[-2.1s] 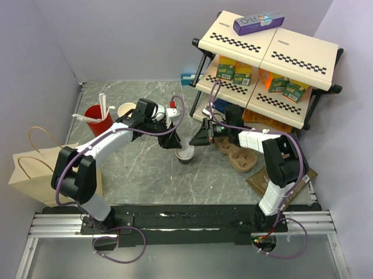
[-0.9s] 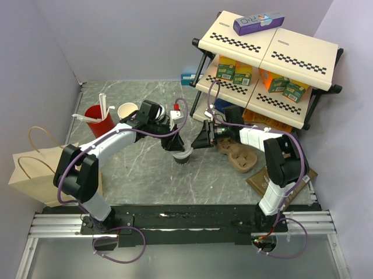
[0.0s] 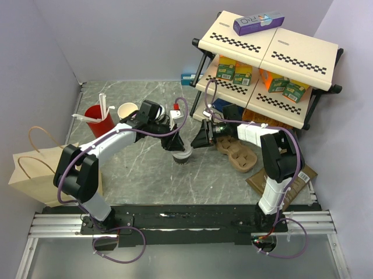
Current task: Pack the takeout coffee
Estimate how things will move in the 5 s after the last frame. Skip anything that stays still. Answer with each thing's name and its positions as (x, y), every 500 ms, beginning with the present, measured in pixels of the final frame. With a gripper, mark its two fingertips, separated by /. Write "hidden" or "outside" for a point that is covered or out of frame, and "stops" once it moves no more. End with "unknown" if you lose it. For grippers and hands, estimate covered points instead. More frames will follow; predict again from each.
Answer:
robot's left gripper: (184, 145)/(185, 150) (183, 145)/(184, 149) (182, 146)/(183, 150) (179, 143)/(181, 148) (171, 137)/(175, 141) (172, 144)/(176, 146) (173, 144)/(177, 145) (174, 143)/(177, 145) (180, 145)/(183, 146) (185, 148)/(188, 150) (186, 148)/(189, 150)
robot's right gripper: (191, 144)/(193, 146) (190, 145)/(193, 146) (188, 144)/(191, 146) (187, 143)/(191, 144) (186, 143)/(193, 144) (183, 146)/(189, 148) (183, 145)/(188, 148) (182, 145)/(188, 147) (186, 142)/(191, 145) (188, 145)/(194, 149) (189, 144)/(194, 148)

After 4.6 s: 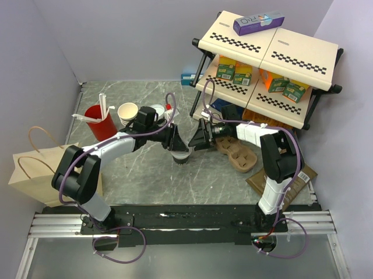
robot's left gripper: (186, 149)/(189, 150) (186, 142)/(189, 144) (170, 142)/(174, 143) (170, 148)/(173, 147) (171, 148)/(174, 147) (171, 149)/(173, 148) (171, 146)/(174, 145) (171, 146)/(173, 146) (169, 147)/(175, 146) (170, 139)/(174, 137) (171, 142)/(174, 140)
robot's right gripper: (189, 145)/(194, 148) (189, 145)/(195, 148) (186, 145)/(191, 147) (184, 148)/(190, 151) (184, 148)/(189, 152) (184, 149)/(189, 155) (183, 146)/(188, 153) (181, 140)/(185, 147) (179, 139)/(184, 143) (180, 141)/(185, 145) (180, 142)/(185, 146)

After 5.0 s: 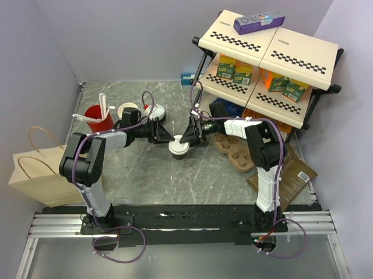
robot's left gripper: (171, 142)/(174, 140) (172, 143)/(174, 141) (173, 142)/(176, 141) (173, 142)/(176, 141) (173, 143)/(176, 142) (169, 149)/(172, 148) (169, 151)/(172, 150) (169, 154)/(173, 154) (167, 155)/(175, 156) (169, 154)/(178, 156) (168, 146)/(178, 150)
robot's right gripper: (180, 142)/(185, 146) (181, 143)/(185, 147) (182, 141)/(185, 145) (182, 147)/(185, 149) (180, 152)/(186, 153) (179, 154)/(185, 155) (177, 153)/(184, 156) (177, 152)/(183, 156) (176, 151)/(183, 155) (177, 150)/(182, 155) (180, 145)/(185, 149)

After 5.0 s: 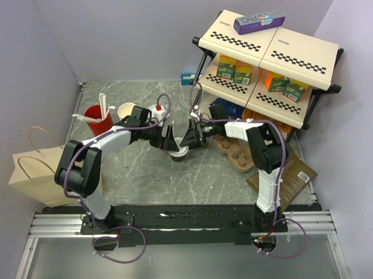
black paper coffee cup: (178, 152) (178, 152) (178, 151) (179, 150) (179, 147) (180, 147) (179, 147) (179, 146) (179, 145) stops
white plastic lid: (178, 147) (178, 146) (178, 146) (178, 145) (179, 142) (179, 142) (179, 142) (178, 141) (178, 139) stops
robot's left gripper: (168, 146)/(178, 150) (166, 136)/(176, 141) (171, 147)/(171, 147) (175, 153)/(175, 153) (176, 156)/(176, 156) (177, 150)/(177, 150) (174, 136)/(174, 136) (180, 136)/(180, 136) (180, 136)/(180, 136) (179, 135)/(179, 135) (181, 133)/(184, 135)
robot's right gripper: (180, 145)/(185, 149) (186, 144)/(192, 143) (184, 130)/(184, 130) (176, 138)/(176, 138) (176, 142)/(176, 142) (176, 141)/(176, 141) (180, 141)/(180, 141) (181, 144)/(181, 144) (181, 147)/(181, 147) (184, 151)/(184, 151) (188, 148)/(191, 146)

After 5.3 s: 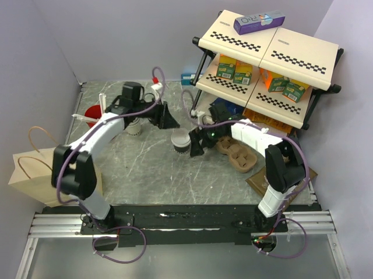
black paper coffee cup: (181, 143) (181, 142) (175, 129) (173, 121) (181, 116) (182, 116) (182, 116) (182, 116) (182, 119) (180, 120) (176, 118)
white plastic lid: (181, 137) (181, 137) (174, 123) (171, 113) (180, 107) (181, 106) (181, 106) (181, 106) (180, 110) (177, 110) (174, 108)
robot's left gripper: (174, 120)/(179, 126) (140, 98)/(150, 104) (135, 103)/(145, 108) (132, 106)/(142, 110) (130, 108)/(142, 112) (153, 95)/(164, 101) (171, 92)/(176, 99) (180, 99)/(182, 103) (184, 105)/(185, 107) (182, 109)/(183, 110) (180, 104)/(181, 106)
robot's right gripper: (191, 156)/(200, 148) (186, 162)/(196, 156) (176, 150)/(185, 147) (172, 140)/(180, 137) (178, 144)/(188, 140) (192, 123)/(204, 117) (211, 138)/(222, 127) (216, 145)/(227, 137) (218, 144)/(229, 138) stops

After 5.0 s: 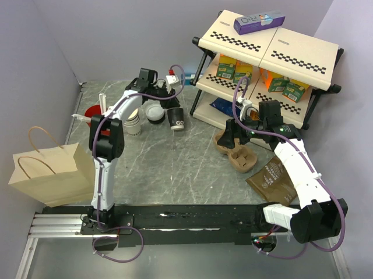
black paper coffee cup: (176, 118) (177, 115) (173, 100) (175, 106) (176, 110) stops
white plastic lid: (174, 108) hidden (171, 91) (173, 99) (175, 102) stops
robot's left gripper: (180, 104)/(181, 106) (182, 104)/(183, 108) (178, 93)/(180, 96) (181, 102)/(182, 105) (180, 104)/(184, 117) (178, 97)/(187, 115) (170, 105)/(180, 123) (168, 112)/(178, 128) (166, 112)/(178, 128) (164, 110)/(175, 126) (163, 111)/(174, 127)
robot's right gripper: (218, 142)/(230, 136) (218, 140)/(231, 134) (218, 139)/(231, 133) (218, 139)/(230, 133) (218, 139)/(231, 133) (228, 143)/(242, 134) (232, 149)/(241, 143) (233, 149)/(239, 145) stops

